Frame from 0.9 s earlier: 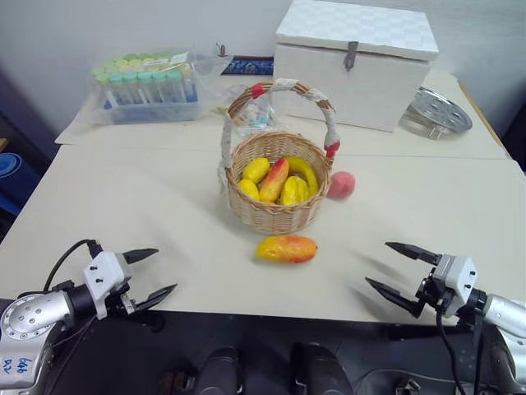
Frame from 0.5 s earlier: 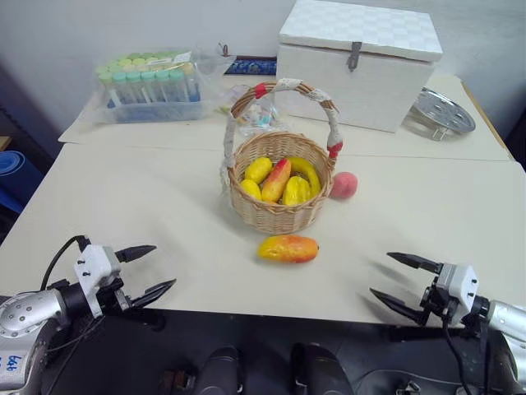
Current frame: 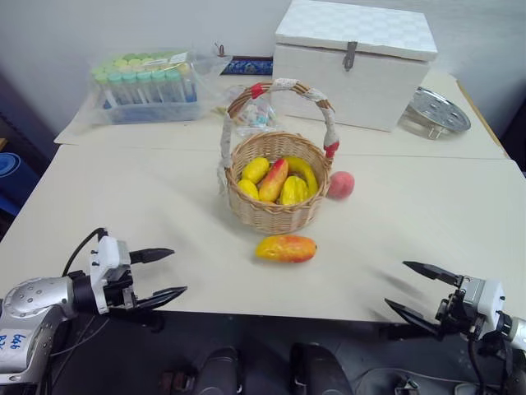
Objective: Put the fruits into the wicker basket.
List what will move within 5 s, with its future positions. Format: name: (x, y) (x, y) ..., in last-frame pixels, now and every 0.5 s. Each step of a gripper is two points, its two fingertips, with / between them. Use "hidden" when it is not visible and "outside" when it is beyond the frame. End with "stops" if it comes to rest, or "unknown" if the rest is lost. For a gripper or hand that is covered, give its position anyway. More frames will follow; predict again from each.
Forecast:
orange-yellow mango: (287, 249) (287, 249) (290, 247) (280, 226) (277, 208) (274, 190) (274, 179) (269, 179) (265, 179) (262, 177) (261, 174)
pink peach: (342, 184) (342, 184) (342, 184) (342, 184) (341, 183) (340, 182) (341, 181) (349, 175) (358, 170) (325, 166) (302, 165)
wicker basket: (279, 167) (284, 164) (285, 161) (285, 161) (282, 161) (279, 161) (277, 160) (272, 160) (267, 160) stops
left gripper: (175, 252)/(187, 287) (262, 223)/(275, 256) (291, 233)/(299, 262) (273, 212)/(283, 241) (239, 196)/(253, 230) (206, 181)/(223, 219) (203, 174)/(219, 217) (205, 182)/(222, 224) (208, 190)/(225, 231) (206, 186)/(225, 227) (203, 184)/(225, 224)
right gripper: (402, 262)/(384, 299) (369, 239)/(354, 285) (370, 232)/(352, 275) (380, 217)/(357, 254) (379, 201)/(355, 235) (378, 186)/(352, 216) (362, 161)/(343, 192) (362, 157)/(346, 186) (362, 153)/(349, 180) (348, 145)/(335, 172) (347, 140)/(335, 166)

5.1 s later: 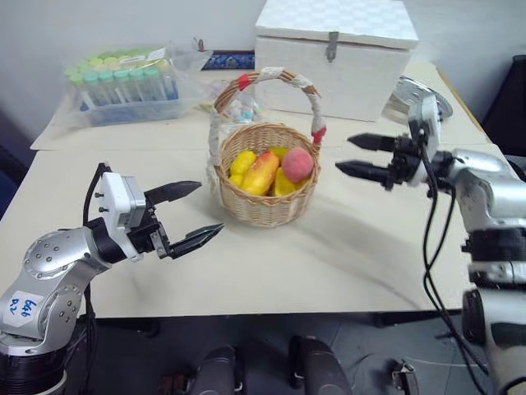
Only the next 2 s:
orange-yellow mango: (261, 174) (262, 177) (325, 170) (395, 162) (402, 164)
pink peach: (298, 165) (289, 192) (334, 195) (399, 187) (402, 188)
wicker basket: (267, 160) (272, 162) (345, 163) (416, 161) (422, 163)
left gripper: (202, 184)/(224, 224) (211, 180)/(233, 221) (228, 179)/(246, 220) (245, 177)/(258, 218) (230, 197)/(243, 236)
right gripper: (347, 139)/(334, 165) (289, 137)/(287, 153) (363, 152)/(360, 156) (446, 146)/(441, 150) (465, 164)/(439, 175)

